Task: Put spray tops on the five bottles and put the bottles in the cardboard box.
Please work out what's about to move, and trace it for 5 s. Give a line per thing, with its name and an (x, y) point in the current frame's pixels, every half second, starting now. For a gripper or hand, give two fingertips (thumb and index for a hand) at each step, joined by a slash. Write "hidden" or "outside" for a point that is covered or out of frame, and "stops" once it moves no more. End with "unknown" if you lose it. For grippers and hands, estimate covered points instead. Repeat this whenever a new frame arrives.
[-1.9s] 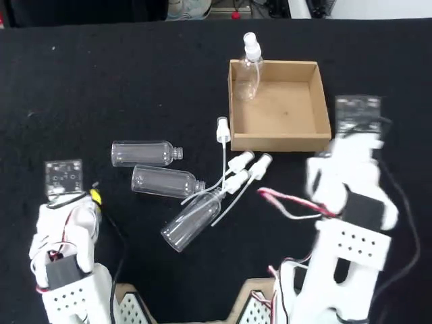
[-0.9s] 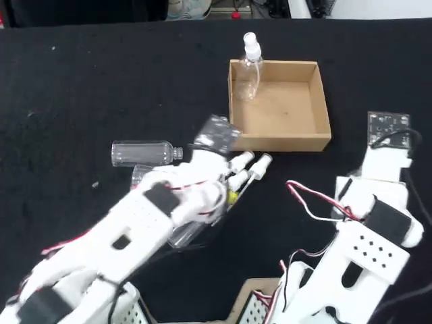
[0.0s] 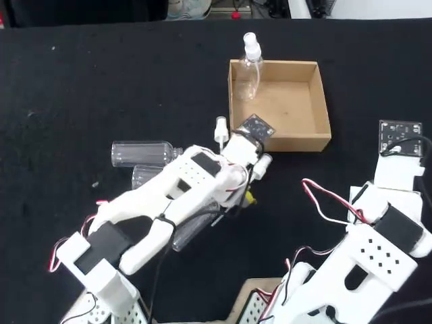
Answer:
clear plastic bottle: hidden hidden hidden hidden hidden hidden hidden hidden (356, 180) (350, 178) (323, 170)
clear plastic bottle: (192, 220) hidden hidden (197, 229) (196, 231) (193, 230) (191, 227) (187, 222) (174, 212) (149, 243) (150, 239)
white spray top with tube: hidden hidden hidden hidden hidden hidden hidden hidden hidden (211, 121) (202, 92)
white spray top with tube: (251, 180) (250, 184) (253, 190) (258, 196) stops
left gripper: (227, 184)/(256, 202) (228, 189)/(251, 204) (229, 195)/(250, 210) (232, 194)/(255, 210) (232, 186)/(257, 201) (231, 190)/(253, 206) (233, 196)/(252, 212) (232, 185)/(248, 198) (218, 152)/(234, 160) (211, 119)/(229, 125) (195, 78)/(223, 86)
right gripper: (361, 190)/(387, 192) (361, 190)/(387, 192) (361, 190)/(387, 192) (361, 190)/(387, 192) (361, 190)/(387, 192) (360, 190)/(385, 193) (358, 192)/(383, 194) (355, 190)/(381, 191) (346, 178)/(374, 180) (338, 173)/(366, 173) (311, 166)/(339, 163)

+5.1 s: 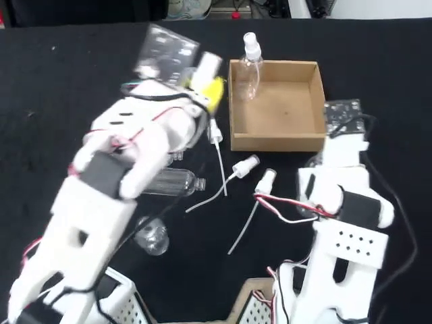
clear plastic bottle: (317, 168) (266, 153) (205, 161) (192, 165) stops
white spray top with tube: (199, 84) (104, 82) (81, 113) (103, 97) (147, 78) (151, 70) (164, 77) (172, 94) (176, 113) (180, 133) (183, 148)
left gripper: (191, 69)/(221, 78) (92, 62)/(126, 65) (66, 96)/(101, 93) (81, 82)/(124, 78) (129, 60)/(170, 62) (132, 53)/(174, 53) (148, 61)/(185, 60) (159, 77)/(192, 79) (162, 90)/(196, 96) (166, 104)/(199, 113) (170, 115)/(203, 127)
right gripper: (304, 165)/(333, 160) (249, 155)/(278, 140) (187, 169)/(217, 140) (170, 174)/(201, 142) stops

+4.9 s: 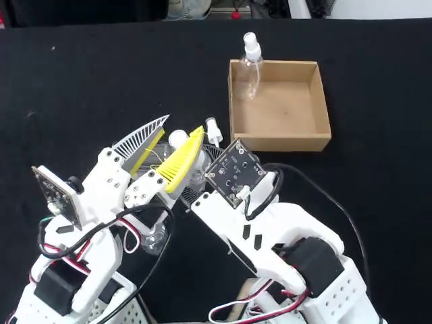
clear plastic bottle: (192, 168) (193, 168) (224, 143) (283, 91) (287, 72) (283, 70) (282, 71) (282, 72) (281, 72) (278, 72) (276, 73)
white spray top with tube: (183, 148) (186, 148) (224, 125) (287, 72) (293, 54) (288, 50) (289, 50) (290, 51) (290, 51) hidden hidden
left gripper: (169, 115)/(203, 126) (170, 114)/(203, 126) (122, 111)/(158, 119) (77, 132)/(107, 128) (73, 139)/(100, 133) stops
right gripper: (171, 177)/(201, 144) (172, 176)/(202, 144) (207, 147)/(237, 125) (266, 88)/(297, 82) (274, 68)/(302, 66) (271, 67)/(298, 65) (270, 67)/(298, 66) (270, 67)/(298, 66) (268, 68)/(298, 66) (262, 68)/(298, 65) (258, 68)/(298, 64)
human hand: outside outside outside outside outside (321, 316)/(318, 281) (307, 314)/(303, 279) (298, 314)/(295, 276) (297, 315)/(296, 271) (298, 316)/(296, 264) (306, 317)/(304, 262)

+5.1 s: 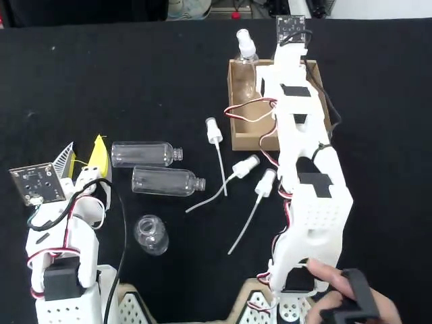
left gripper: (74, 142)/(100, 135) (74, 142)/(100, 135) (73, 143)/(99, 136) (67, 145)/(93, 138) (46, 153)/(71, 140) (22, 159)/(44, 143) (5, 164)/(24, 144) stops
right gripper: (258, 68)/(298, 64) (264, 70)/(305, 65) (272, 71)/(314, 66) (273, 82)/(315, 76) (228, 141)/(268, 124) (181, 221)/(210, 185) (168, 253)/(191, 200) (148, 256)/(178, 200) (141, 261)/(171, 203) (139, 261)/(166, 207) (139, 252)/(167, 202)
human hand: (310, 318)/(308, 263) (328, 321)/(327, 273) outside outside outside outside outside outside outside outside outside

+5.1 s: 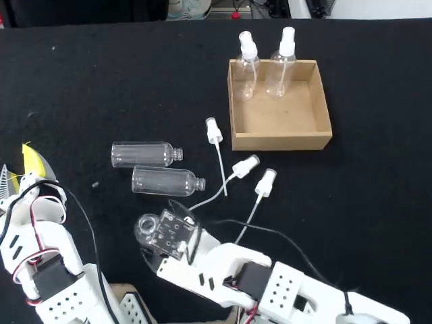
clear plastic bottle: (151, 234) (151, 234) (151, 234) (152, 223) (219, 178) (322, 163) (361, 176) hidden hidden hidden hidden
left gripper: (5, 164)/(24, 144) (5, 164)/(24, 144) (5, 164)/(24, 144) (5, 164)/(24, 144) (27, 162)/(48, 146) (135, 162)/(163, 168) (210, 191)/(233, 213) (228, 186)/(255, 204) (246, 180)/(277, 195) (257, 178)/(286, 189) (257, 180)/(275, 188)
right gripper: (140, 248)/(169, 199) (130, 254)/(158, 202) (130, 252)/(153, 205) (134, 235)/(158, 200) (200, 187)/(228, 161) (300, 158)/(336, 151) (341, 169)/(376, 169) (342, 171)/(376, 171) (344, 173)/(377, 173) stops

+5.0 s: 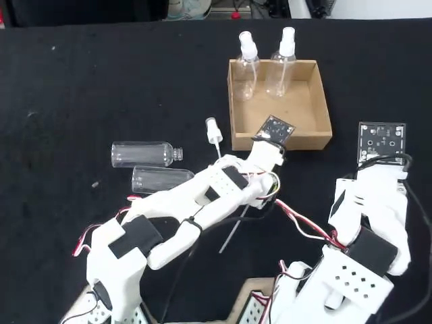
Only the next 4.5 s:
white spray top with tube: (253, 197) hidden hidden (202, 225) (178, 198) (142, 128) (128, 73) (204, 82) (210, 86) (209, 95)
left gripper: (257, 180)/(275, 188) (235, 206)/(248, 218) (228, 210)/(240, 224) (222, 214)/(233, 229) (194, 186)/(210, 197) (139, 111)/(165, 115) (111, 53)/(145, 52) (191, 59)/(226, 68) (198, 62)/(232, 74) (196, 71)/(232, 85)
right gripper: (344, 175)/(377, 175) (344, 175)/(377, 175) (344, 175)/(377, 175) (340, 173)/(373, 173) (308, 168)/(341, 164) (244, 159)/(278, 149) (192, 154)/(227, 138) (190, 163)/(222, 142) stops

